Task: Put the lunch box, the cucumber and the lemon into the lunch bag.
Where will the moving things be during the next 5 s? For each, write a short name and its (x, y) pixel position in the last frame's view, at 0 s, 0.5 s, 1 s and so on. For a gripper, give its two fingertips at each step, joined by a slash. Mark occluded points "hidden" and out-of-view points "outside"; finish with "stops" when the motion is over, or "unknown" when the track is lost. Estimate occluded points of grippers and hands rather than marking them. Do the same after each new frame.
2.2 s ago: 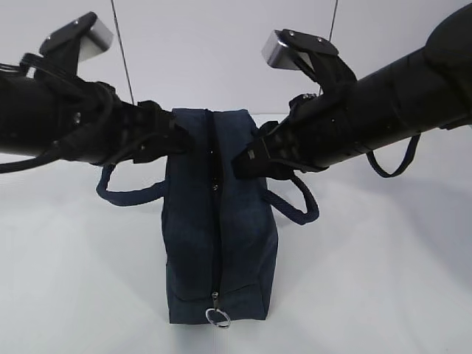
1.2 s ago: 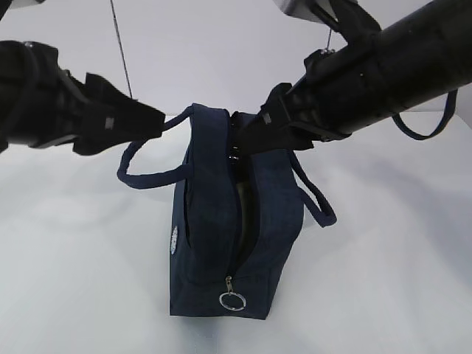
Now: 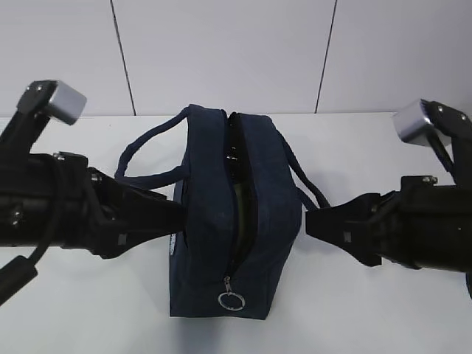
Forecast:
robot's left gripper: (174, 206)/(191, 216) (185, 205)/(202, 215) (186, 210)/(203, 219) (197, 201)/(214, 209) (198, 202)/(207, 206) (199, 202)/(199, 202) stops
robot's right gripper: (303, 225)/(320, 222) (301, 244)/(317, 242) (298, 246)/(314, 243) (291, 232)/(307, 228) (288, 232)/(303, 228) (280, 242)/(295, 237) (275, 308)/(288, 295) outside/(276, 338) (239, 349)/(242, 323) (242, 323)/(246, 300) (242, 329)/(245, 306)

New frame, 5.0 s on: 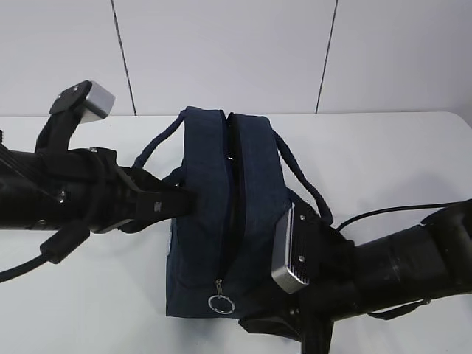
robot's right gripper: (242, 328)/(245, 305) (233, 308)/(236, 286) (228, 321)/(231, 300) (226, 323)/(228, 301) (218, 315)/(221, 293) (219, 323)/(221, 300) (204, 342)/(207, 318) (211, 341)/(215, 319) (219, 320)/(225, 297) (216, 323)/(224, 294) (196, 320)/(206, 292)

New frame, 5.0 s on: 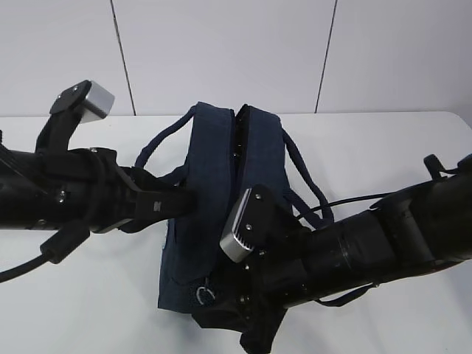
robot's right gripper: (196, 321)/(206, 292) (193, 328)/(203, 300) (188, 314)/(196, 293) (189, 310)/(196, 292) (189, 308)/(196, 294) (193, 300)/(194, 300) (195, 302)/(195, 302) (203, 295)/(203, 295) (219, 308)/(219, 308) (223, 294)/(223, 294) (224, 284)/(224, 284)

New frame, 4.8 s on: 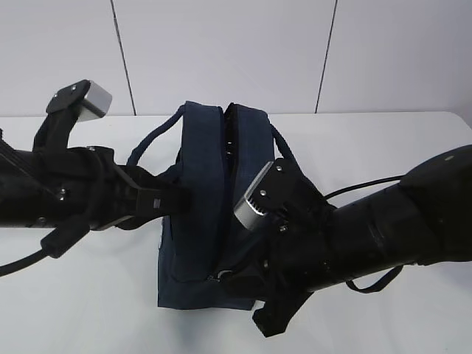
robot's right gripper: (223, 289)/(223, 289) (225, 279)/(225, 279) (224, 273)/(224, 273) (224, 260)/(224, 260) (221, 236)/(221, 236) (219, 212)/(219, 212) (222, 187)/(222, 187) (223, 163)/(223, 163) (224, 137)/(224, 137) (228, 139)/(228, 139) (214, 117)/(214, 117)

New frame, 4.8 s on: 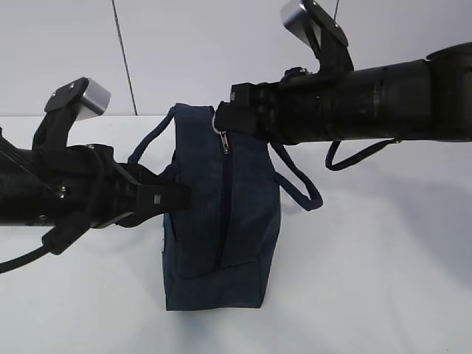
robot's left gripper: (195, 197)/(195, 197) (196, 197)/(196, 197) (196, 197)/(196, 197) (197, 202)/(198, 202) (196, 207)/(197, 207) (196, 207)/(197, 207) (196, 207)/(197, 207) (196, 209)/(197, 209) (196, 208)/(196, 208) (196, 208)/(196, 208) (189, 206)/(189, 206)
robot's right gripper: (218, 120)/(218, 120) (228, 106)/(228, 106) (216, 98)/(216, 98) (217, 92)/(217, 92) (206, 89)/(206, 89) (214, 91)/(214, 91) (213, 94)/(213, 94) (209, 97)/(209, 97) (211, 92)/(211, 92) (204, 99)/(204, 99) (214, 110)/(214, 110)

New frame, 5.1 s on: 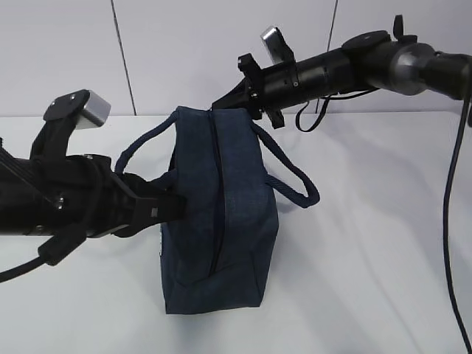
navy blue lunch bag: (218, 209) (213, 206) (207, 199) (205, 202) (204, 206) (200, 207) (188, 204) (152, 195) (116, 171) (111, 166) (114, 167)
robot's left gripper: (187, 206)/(187, 206) (174, 201)/(175, 201) (137, 164)/(172, 166) (126, 127)/(164, 134) (158, 176)/(189, 193) (158, 203)/(180, 215) (156, 198)/(156, 198) (92, 168)/(92, 168) (61, 131)/(62, 131) (56, 121)/(56, 121) (39, 116)/(75, 126)
robot's right gripper: (216, 111)/(216, 111) (221, 119)/(221, 119) (231, 117)/(231, 117) (232, 112)/(232, 112) (223, 120)/(223, 120) (221, 120)/(221, 120) (228, 119)/(228, 119) (226, 114)/(226, 114) (199, 115)/(199, 115) (182, 119)/(182, 119) (181, 119)/(181, 119)

